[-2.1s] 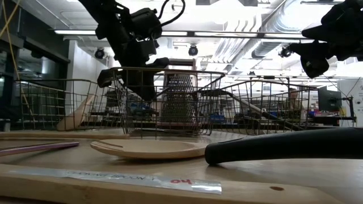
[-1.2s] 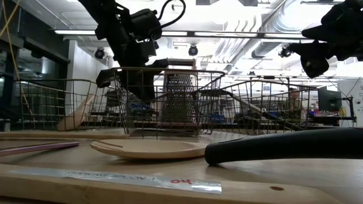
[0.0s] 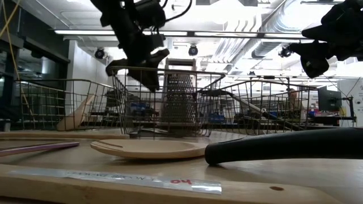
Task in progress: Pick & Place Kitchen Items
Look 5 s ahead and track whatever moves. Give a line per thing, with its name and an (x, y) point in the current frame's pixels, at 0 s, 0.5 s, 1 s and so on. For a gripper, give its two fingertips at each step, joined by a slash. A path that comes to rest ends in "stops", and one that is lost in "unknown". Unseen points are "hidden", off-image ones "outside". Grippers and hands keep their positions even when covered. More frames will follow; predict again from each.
robot's left gripper: (160, 82)/(156, 83) (160, 54)/(159, 54) (141, 39)/(141, 37) (121, 16)/(122, 12) outside outside outside (17, 2)/outside outside/(26, 21) (2, 67)/(47, 61) (4, 111)/(57, 112)

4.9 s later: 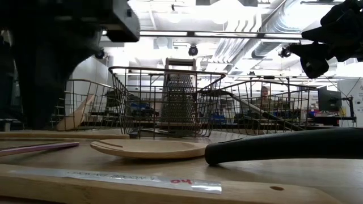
purple metallic knife: (34, 149) (37, 150) (41, 151) (41, 151) (39, 148) (45, 118) (107, 20) hidden (145, 2) (165, 10) (179, 26)
robot's left gripper: outside/(48, 102) outside/(53, 140) outside/(28, 144) outside outside (9, 93)/(15, 94) outside outside outside (177, 3)/(177, 2) (186, 17)/(186, 17)

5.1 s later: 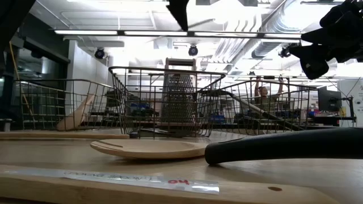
purple metallic knife: (181, 29) (176, 52) (171, 76) (168, 90) (168, 99) (169, 107) (169, 115) (170, 123) (170, 127) (170, 130) (170, 131)
robot's left gripper: (186, 23)/(186, 23) (175, 55)/(174, 55) (172, 75)/(170, 75) (170, 80)/(169, 80) (169, 91)/(167, 91) (169, 98)/(167, 98) (168, 104)/(166, 104) (167, 111)/(166, 110) (169, 112)/(165, 112) (168, 109)/(165, 109) (171, 75)/(171, 75)

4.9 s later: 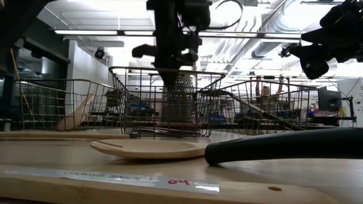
robot's left gripper: (172, 82)/(171, 82) (156, 53)/(156, 53) (134, 32)/(134, 32) outside outside outside outside outside outside outside outside

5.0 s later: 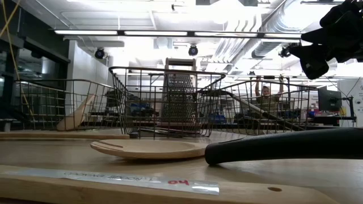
wooden cooking spoon with tape label: (148, 189) (163, 187) stops
black spatula: hidden hidden hidden hidden hidden hidden (34, 10) (75, 11) (116, 12) (151, 13) (163, 14)
robot's right gripper: (302, 39)/(291, 51) (302, 39)/(291, 51) (302, 39)/(291, 51) (302, 39)/(291, 51) (302, 39)/(291, 51) (302, 39)/(291, 51) (302, 39)/(291, 51) (302, 39)/(291, 51) (301, 31)/(291, 47) (292, 5)/(284, 23) outside

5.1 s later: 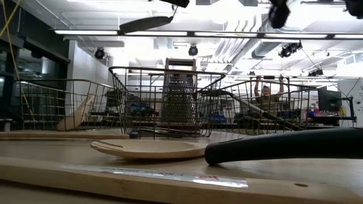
black spatula: (165, 14) (166, 15) (166, 16) (166, 16) (164, 17) (164, 19) (185, 29) (214, 39) (242, 50) (248, 62) (250, 68)
robot's left gripper: outside outside (180, 0)/outside (179, 2)/(181, 2) (179, 2)/(181, 2) (179, 2)/(182, 0) outside outside stops
robot's right gripper: outside outside outside outside outside outside outside outside (239, 8)/(240, 7) (233, 47)/(233, 45) (237, 65)/(236, 63)

